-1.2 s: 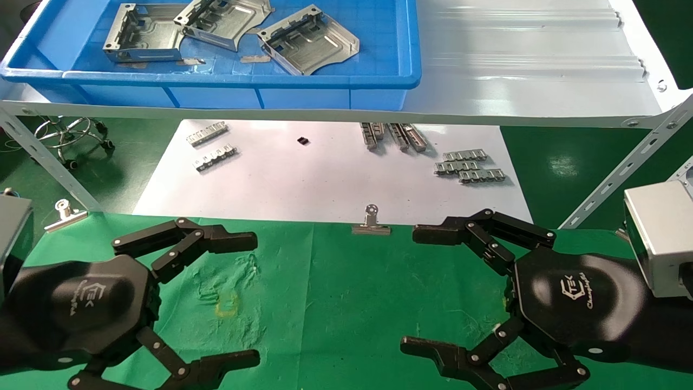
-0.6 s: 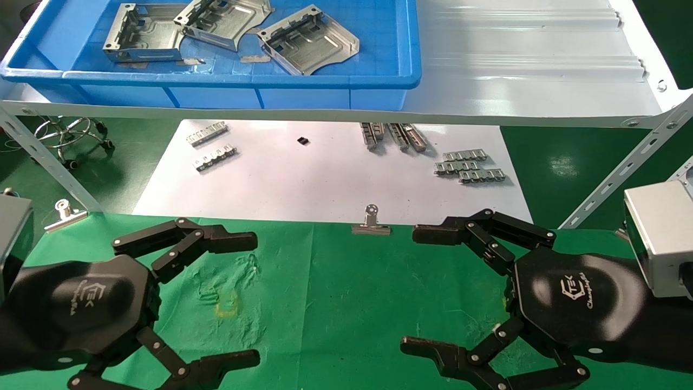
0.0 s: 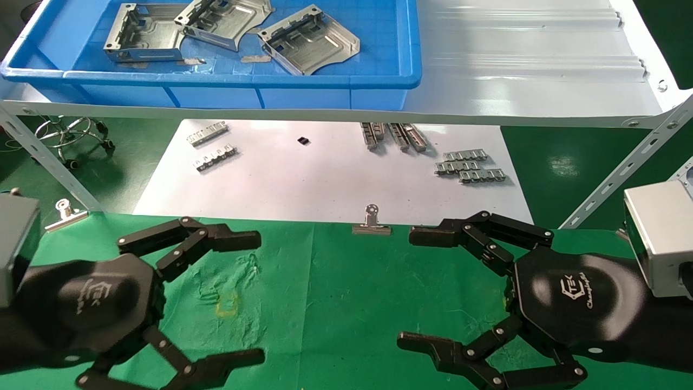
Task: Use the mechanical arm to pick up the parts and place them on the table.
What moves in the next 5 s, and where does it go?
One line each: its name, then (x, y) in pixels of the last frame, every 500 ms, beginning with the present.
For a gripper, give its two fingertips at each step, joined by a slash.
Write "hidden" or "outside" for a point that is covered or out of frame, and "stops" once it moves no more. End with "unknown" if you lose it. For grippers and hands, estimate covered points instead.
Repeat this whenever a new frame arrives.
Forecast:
stamped metal bracket: (309, 40) (309, 40) (309, 40) (309, 40) (309, 40) (306, 39) (303, 32) (303, 16) (280, 12) (261, 74) (242, 136)
robot's left gripper: (243, 321)/(240, 237) (273, 167)/(251, 112) (282, 51)/(249, 11) (281, 29)/outside (290, 38)/(254, 7) (290, 33)/(260, 8) (287, 23)/(270, 9) (281, 5)/outside outside (250, 16)/(246, 7) (221, 101)/(218, 90)
robot's right gripper: (371, 347)/(380, 245) (363, 330)/(371, 255) (357, 305)/(361, 275) (357, 293)/(358, 285) stops

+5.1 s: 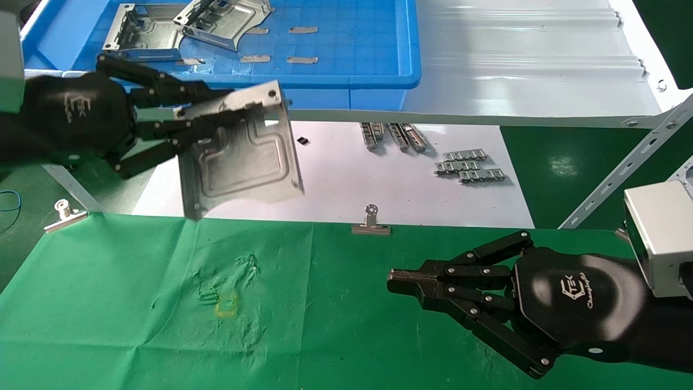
stamped metal bracket: (238, 148) (218, 272) (207, 341) (212, 331) (216, 321) stops
robot's left gripper: (220, 133)/(218, 122) (211, 271)/(212, 261) (207, 314)/(209, 306) (213, 298)/(215, 291) (216, 298)/(218, 290) (211, 296)/(214, 274) (219, 294)/(218, 250) (233, 299)/(230, 241) (239, 307)/(236, 240) (237, 335)/(237, 252) (232, 373)/(237, 272)
robot's right gripper: (357, 292)/(358, 286) (357, 292)/(358, 286) (357, 292)/(358, 286) (357, 292)/(358, 286) (357, 292)/(358, 286) (357, 292)/(358, 286) (357, 292)/(358, 286) (357, 303)/(360, 276) (362, 327)/(369, 257) (371, 346)/(379, 245) (373, 350)/(381, 243)

